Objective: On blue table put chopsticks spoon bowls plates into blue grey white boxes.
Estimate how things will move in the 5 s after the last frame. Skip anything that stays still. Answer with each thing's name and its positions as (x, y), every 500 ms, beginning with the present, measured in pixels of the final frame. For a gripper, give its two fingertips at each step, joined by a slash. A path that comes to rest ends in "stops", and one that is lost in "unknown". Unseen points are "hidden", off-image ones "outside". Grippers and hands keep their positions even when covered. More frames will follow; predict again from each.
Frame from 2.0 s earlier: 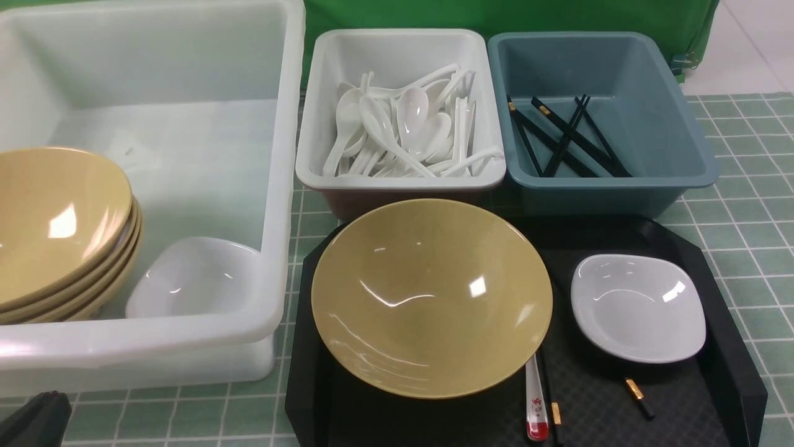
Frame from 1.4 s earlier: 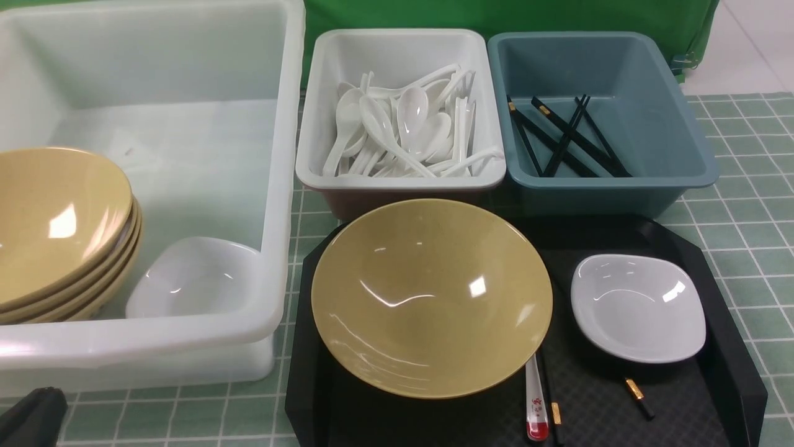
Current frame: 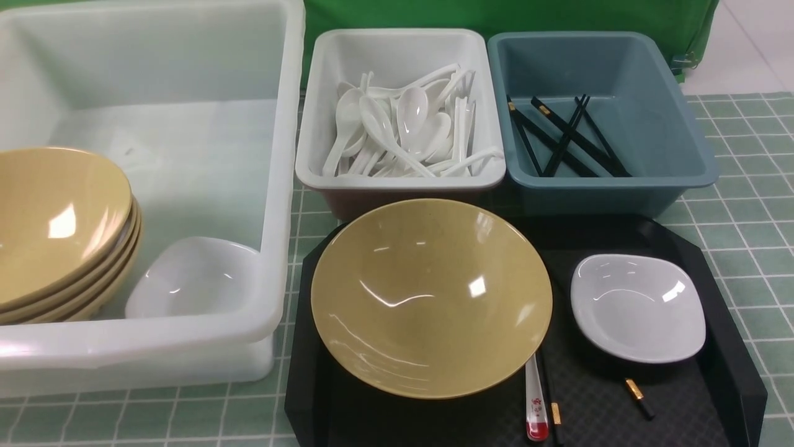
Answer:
large yellow bowl: (432, 298) (432, 298) (432, 298) (462, 309) (473, 310) (473, 310) (483, 313) (536, 233) (149, 47) (107, 104) (64, 161)
robot's left gripper: outside (243, 164)/(243, 164) (472, 266)/(472, 266) (563, 330)/(563, 330) (456, 218)/(477, 231) (367, 232)/(410, 257) (391, 272)/(405, 280) (439, 155)/(440, 156) outside outside outside
robot's right gripper: outside (789, 363)/(793, 362) (710, 377)/(713, 374) (711, 370)/(715, 368) stops

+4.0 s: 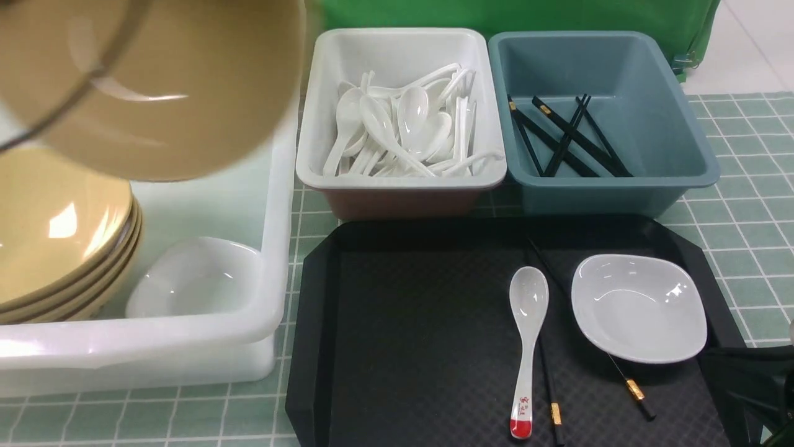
large yellow bowl: (149, 47) (107, 104) (64, 161) (22, 219) stops
small white dish: (638, 308) (638, 308) (638, 308) (638, 308) (635, 306) (597, 283) (515, 229) (218, 240) (188, 274) (196, 280) (195, 279)
white spoon with red tip: (527, 345) (527, 345) (527, 345) (527, 345) (527, 345) (521, 345) (506, 344) stops
black chopstick with gold band: (543, 350) (543, 350) (543, 350) (543, 350) (543, 350) (539, 349) (528, 347) stops
black chopstick with gold band: (591, 328) (591, 328) (591, 328) (591, 328) (590, 328) (574, 332) (539, 342) stops
robot's left gripper: outside outside outside outside/(2, 98) (102, 378)/(102, 378) (65, 337)/(65, 337) (56, 330)/(57, 330) (30, 313)/(31, 314) stops
robot's right gripper: (711, 368)/(716, 365) (711, 366)/(717, 362) (707, 367)/(714, 362) (668, 367)/(691, 356) (612, 263)/(651, 241) (611, 298)/(630, 278) (581, 239)/(586, 235) (191, 149)/(198, 142) (192, 243)/(221, 202) (500, 303)/(536, 275) (508, 303)/(542, 287)

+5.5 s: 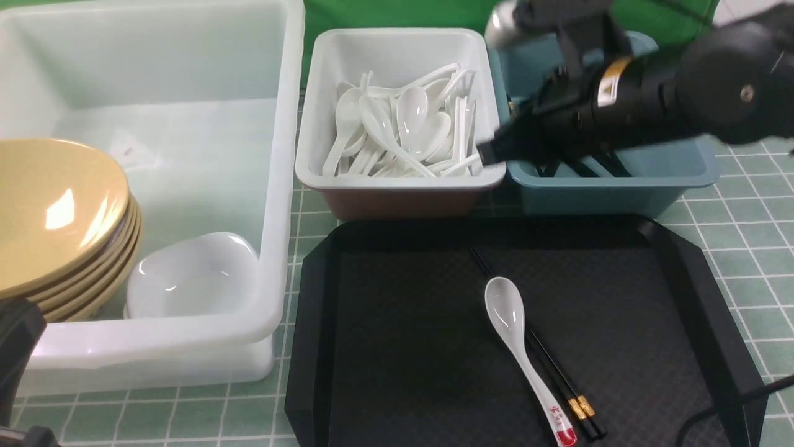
white spoon with red tip: (522, 354) (522, 354) (509, 358) (463, 271) (418, 184) (399, 149) stops
black chopstick with gold band: (531, 344) (531, 344) (531, 344) (531, 344) (531, 344) (529, 345) (528, 345) (537, 335) (543, 323) stops
black chopstick with gold band: (538, 341) (538, 341) (538, 341) (538, 341) (538, 341) (537, 342) (539, 338) (568, 291) (553, 309) (556, 305) (562, 296)
robot's right gripper: (503, 148)/(506, 147) (502, 263)/(526, 248) (489, 300)/(493, 296) (430, 41)/(436, 38) (426, 103)/(462, 84) (520, 365)/(551, 343) (536, 355)/(545, 347) (551, 322)/(553, 319) (544, 365)/(554, 353) (557, 309)/(560, 304) (566, 355)/(577, 342)

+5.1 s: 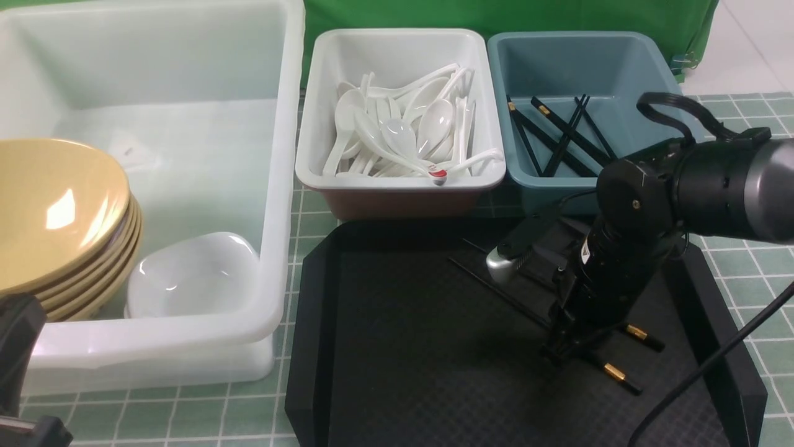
black chopstick with gold band: (545, 327) (549, 273) (558, 167) (554, 142) stops
black chopstick with gold band: (563, 294) (566, 291) (566, 291) (566, 291) (580, 197) (599, 70) (588, 99) (565, 125) (555, 128) stops
robot's right gripper: (566, 354)/(574, 345) (575, 291)/(580, 284) (581, 89)/(599, 80) (591, 263)/(615, 246) (558, 327)/(563, 323) (582, 78)/(588, 73) (570, 116)/(593, 105) outside (739, 356)/(743, 353) outside outside

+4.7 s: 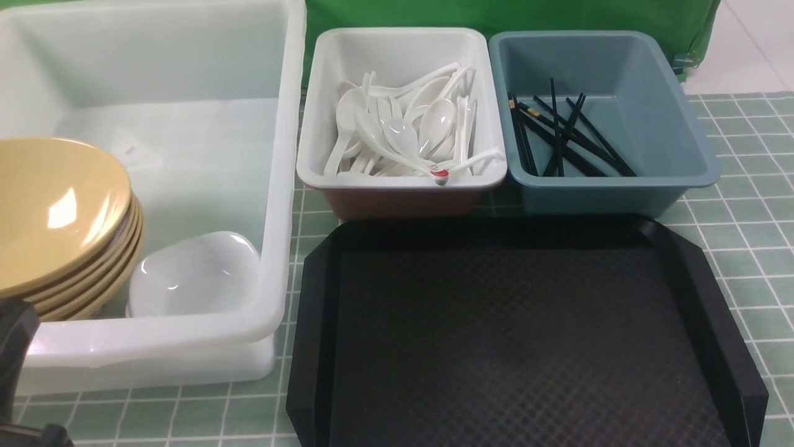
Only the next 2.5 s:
robot's left gripper: (23, 314)/(23, 314) (24, 316)/(24, 316) (23, 317)/(24, 317) (77, 405)/(77, 405) stops

